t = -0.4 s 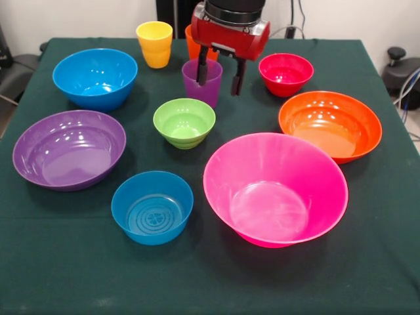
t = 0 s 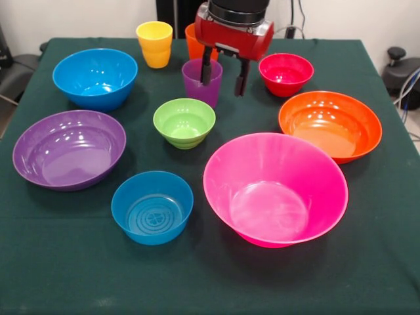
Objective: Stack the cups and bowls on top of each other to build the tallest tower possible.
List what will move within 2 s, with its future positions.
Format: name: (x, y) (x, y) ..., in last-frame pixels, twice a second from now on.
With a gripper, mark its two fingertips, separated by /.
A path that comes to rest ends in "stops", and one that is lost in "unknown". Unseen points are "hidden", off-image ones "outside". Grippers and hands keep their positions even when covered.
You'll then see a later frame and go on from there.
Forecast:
red robot gripper: (205, 85)/(239, 96) (222, 93)/(257, 104) (230, 105)/(264, 116) (237, 112)/(272, 122) (240, 112)/(276, 122)

